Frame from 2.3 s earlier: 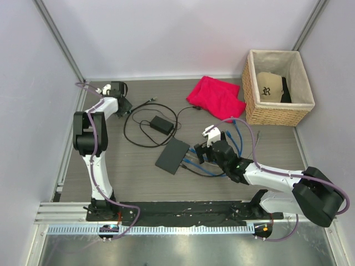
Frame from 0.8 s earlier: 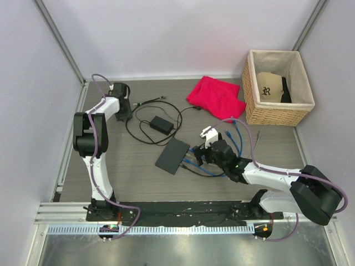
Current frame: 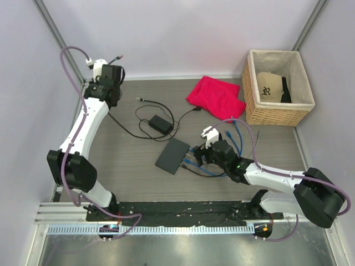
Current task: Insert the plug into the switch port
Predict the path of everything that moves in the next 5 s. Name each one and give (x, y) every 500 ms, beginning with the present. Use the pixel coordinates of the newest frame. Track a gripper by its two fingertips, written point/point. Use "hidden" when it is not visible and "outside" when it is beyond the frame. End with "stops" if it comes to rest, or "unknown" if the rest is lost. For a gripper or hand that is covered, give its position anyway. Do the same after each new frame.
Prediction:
long black ethernet cable: (139, 111) (129, 107) (129, 110) (144, 121) (149, 125) (151, 124) (158, 126) (161, 130) (171, 129) (192, 126) (207, 126)
black power adapter with cord: (161, 124) (155, 122) (153, 121) (153, 121) (153, 121) (153, 121) (152, 121) (151, 120) (151, 119) (153, 118) (156, 119)
robot's left gripper: (100, 98)/(100, 98) (77, 65)/(77, 65) (116, 126)/(116, 126) (157, 149)/(157, 149) (168, 151)/(168, 151) (160, 152)/(170, 150) (152, 151)/(165, 147) (164, 143)/(173, 141) (177, 134)/(177, 134) (217, 105)/(217, 105) (230, 93)/(231, 94)
robot's right gripper: (195, 154)/(210, 145) (195, 150)/(211, 142) (192, 150)/(206, 144) (180, 135)/(193, 135) (163, 125)/(174, 127) (168, 132)/(168, 132) (181, 134)/(182, 134) (187, 136)/(187, 136) (193, 135)/(194, 135) (207, 132)/(208, 132) (218, 131)/(218, 131)

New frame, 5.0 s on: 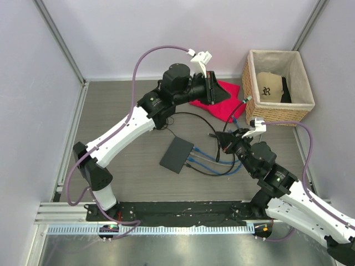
long black ethernet cable: (208, 126) (203, 131) (198, 142) (197, 145) (197, 145) (197, 146) (196, 146) (196, 146) (197, 146) (198, 146) (203, 146)
robot's left gripper: (228, 94)/(230, 95) (163, 122)/(180, 123) (163, 142)/(179, 142) (160, 136)/(173, 131) (168, 132)/(177, 129) (173, 137)/(173, 136) (172, 139)/(173, 139) (177, 131)/(177, 131) (179, 129)/(179, 129) (181, 129)/(181, 129) (161, 129)/(172, 127)
robot's right gripper: (219, 132)/(219, 132) (213, 144)/(213, 143) (193, 167)/(193, 166) (191, 171)/(191, 170) (191, 172)/(191, 172) (191, 174)/(192, 173) (178, 166)/(185, 155) (180, 144)/(185, 139) (177, 141)/(178, 139) (177, 139)/(177, 139) (188, 142)/(189, 141)

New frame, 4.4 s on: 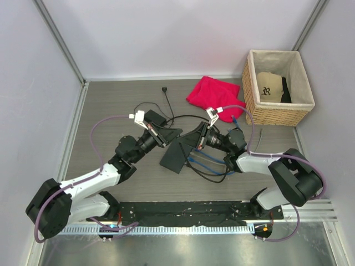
long black ethernet cable: (197, 146) (202, 146) (211, 149) stops
robot's left gripper: (181, 129)/(181, 129) (167, 130)/(176, 129) (153, 144)/(169, 140) (154, 155)/(171, 152) (161, 155)/(172, 153) (165, 155)/(172, 153) (165, 155)/(173, 153) (166, 156)/(173, 154) stops
robot's right gripper: (177, 139)/(177, 139) (184, 142)/(185, 141) (195, 169)/(195, 168) (191, 172)/(192, 171) (188, 173)/(188, 172) (188, 172)/(188, 171) stops

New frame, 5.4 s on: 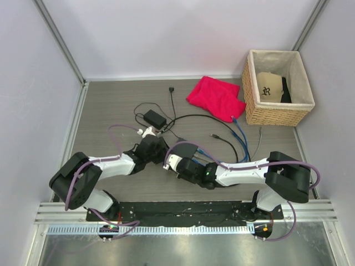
long black ethernet cable: (210, 149) (210, 148) (209, 147) (208, 148) (208, 148) (208, 149) (210, 150) (215, 147) (222, 143) (225, 141) (225, 141)
dark grey network switch: (181, 156) (181, 155) (180, 154) (178, 154) (177, 154) (177, 154) (180, 155) (188, 158) (200, 162) (205, 164) (206, 164)
blue ethernet cable: (228, 146) (229, 146) (229, 146) (228, 145) (228, 145) (228, 145) (229, 145) (235, 145) (244, 142) (247, 141) (247, 141)
blue ethernet cable: (224, 159) (225, 158) (225, 158) (224, 158) (224, 158) (224, 158) (226, 159) (233, 158) (245, 153) (249, 151) (249, 151)
grey ethernet cable: (233, 154) (234, 154) (234, 154) (233, 154) (233, 154) (233, 154) (235, 154) (241, 153) (250, 151) (254, 150) (254, 150)
short black ethernet cable: (217, 159) (218, 158) (217, 158) (216, 157) (216, 157) (216, 157) (218, 159) (226, 159) (236, 159) (241, 159) (241, 159)
robot's left gripper: (169, 157)/(175, 154) (170, 155)/(176, 152) (168, 154)/(174, 152) (161, 152)/(169, 149) (156, 154)/(171, 149) (165, 154)/(177, 151) (169, 155)/(178, 153) (171, 157)/(179, 154) (180, 162)/(193, 158) (178, 152)/(195, 151) (170, 133)/(180, 146)
robot's right gripper: (188, 171)/(189, 170) (188, 169)/(189, 167) (187, 169)/(188, 168) (183, 170)/(186, 165) (186, 172)/(190, 167) (188, 172)/(189, 171) (192, 172)/(192, 172) (195, 171)/(196, 171) (193, 154)/(206, 146) (212, 141)/(229, 138) (211, 145)/(227, 142)

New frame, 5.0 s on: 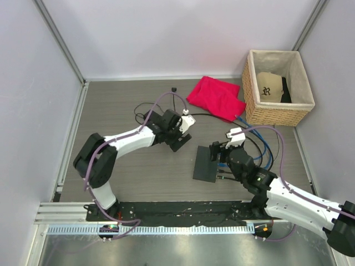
long black ethernet cable: (225, 141) (225, 141) (225, 141) (223, 142) (220, 142) (215, 142) (213, 142) (218, 142) (223, 141) (224, 140) (223, 137)
dark grey network switch: (206, 164) (206, 164) (206, 164) (203, 162) (200, 161) (185, 154) (184, 154) (194, 158) (204, 161) stops
blue ethernet cable: (247, 141) (247, 141) (247, 141) (245, 140) (243, 139) (232, 133) (234, 134) (239, 135) (243, 136) (243, 135) (239, 131)
blue ethernet cable: (249, 151) (249, 151) (249, 151) (247, 150) (244, 149) (230, 147) (231, 148) (239, 147) (245, 146) (246, 144) (244, 139)
grey ethernet cable: (254, 150) (254, 150) (254, 150) (252, 149) (250, 148) (239, 143) (239, 144) (248, 146) (256, 147) (257, 147) (255, 142)
short black ethernet cable: (241, 159) (241, 159) (241, 159) (239, 155) (237, 151) (223, 147) (222, 147) (230, 148) (237, 149) (238, 147) (235, 141)
robot's left gripper: (170, 133)/(180, 146) (181, 135)/(184, 145) (181, 139)/(182, 139) (150, 146)/(150, 146) (145, 149)/(146, 149) (146, 148)/(146, 148) (138, 142)/(138, 142) (143, 144)/(143, 144) (165, 154)/(165, 154) (190, 167)/(190, 167) (194, 171)/(195, 171)
robot's right gripper: (211, 145)/(227, 142) (209, 147)/(225, 142) (208, 148)/(224, 144) (211, 150)/(227, 150) (199, 151)/(214, 150) (182, 147)/(195, 138) (169, 155)/(182, 144) (190, 165)/(205, 155) (205, 154)/(222, 152) (205, 148)/(218, 150) (197, 146)/(207, 146)

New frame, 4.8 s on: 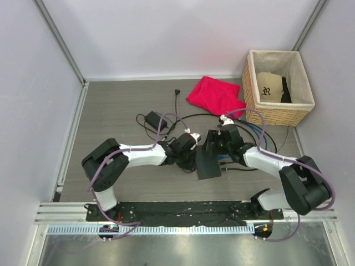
dark grey network switch: (207, 162) (200, 159) (196, 158) stops
blue ethernet cable: (243, 134) (235, 129) stops
blue ethernet cable: (247, 143) (240, 137) stops
grey ethernet cable: (258, 146) (252, 139) (248, 140) stops
short black ethernet cable: (239, 145) (231, 137) (227, 137) stops
robot's left gripper: (195, 169)/(195, 169) (189, 169)/(189, 169) (186, 158)/(186, 158) (186, 156)/(186, 156) (188, 156)/(188, 156) (188, 154)/(189, 154) (179, 149)/(190, 156) (188, 151)/(192, 156) (190, 155)/(191, 155) (184, 159)/(184, 159) (181, 168)/(181, 169)
robot's right gripper: (202, 147)/(214, 148) (191, 144)/(200, 143) (194, 138)/(203, 137) (192, 144)/(197, 145) (188, 148)/(191, 150) (189, 150)/(189, 150) (190, 151)/(190, 151) (191, 151)/(191, 151) (191, 150)/(191, 151) (193, 151)/(199, 152) (201, 155)/(212, 155)

